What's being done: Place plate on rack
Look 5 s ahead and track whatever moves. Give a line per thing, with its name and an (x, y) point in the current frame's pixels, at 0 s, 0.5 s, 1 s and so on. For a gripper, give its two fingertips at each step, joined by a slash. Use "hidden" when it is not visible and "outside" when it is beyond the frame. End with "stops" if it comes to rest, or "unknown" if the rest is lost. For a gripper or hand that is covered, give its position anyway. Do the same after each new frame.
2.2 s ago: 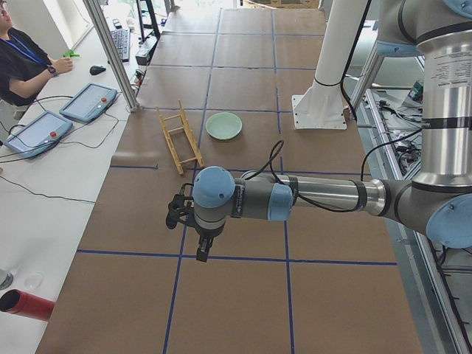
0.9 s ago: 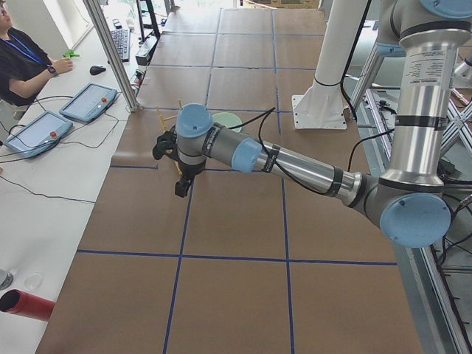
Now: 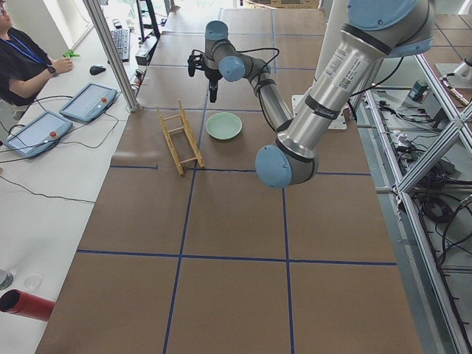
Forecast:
light green plate: (223, 125) (223, 125) (223, 125) (223, 125) (223, 125) (223, 125) (223, 122) (220, 113) (211, 95) (192, 68) (173, 72)
robot gripper: (212, 103)/(213, 99) (216, 106)/(216, 103) (219, 110)/(220, 107) (222, 114)/(223, 111) (221, 114)/(221, 111) (220, 115)/(220, 112) (218, 112)/(218, 109) (216, 100)/(216, 98) (207, 82)/(208, 80) (190, 54)/(190, 52) (172, 60)/(172, 58)

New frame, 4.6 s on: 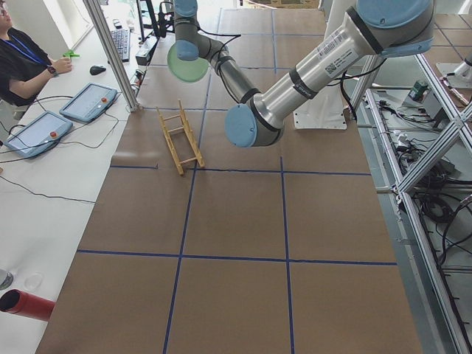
light green plate: (188, 62) (170, 74) (151, 86) (152, 92) (157, 97) (162, 102) (168, 107) stops
robot gripper: (187, 49)/(187, 46) (168, 63)/(169, 61) (150, 77)/(150, 75) (151, 84)/(151, 82) (156, 90)/(156, 87) (161, 96)/(161, 93) (166, 101)/(166, 98) (167, 120)/(169, 117) (166, 146)/(170, 143) (160, 197)/(167, 195) (157, 236)/(165, 235)

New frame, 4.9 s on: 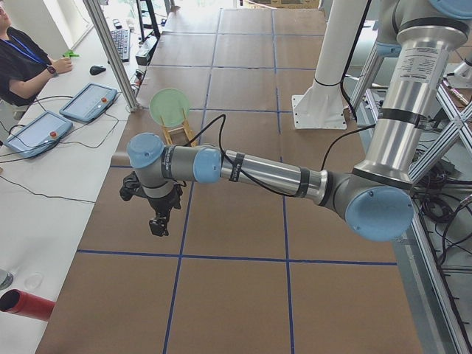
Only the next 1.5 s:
robot gripper: (156, 235)/(164, 235) (161, 238)/(169, 236) (165, 240)/(173, 238) (168, 242)/(176, 240)

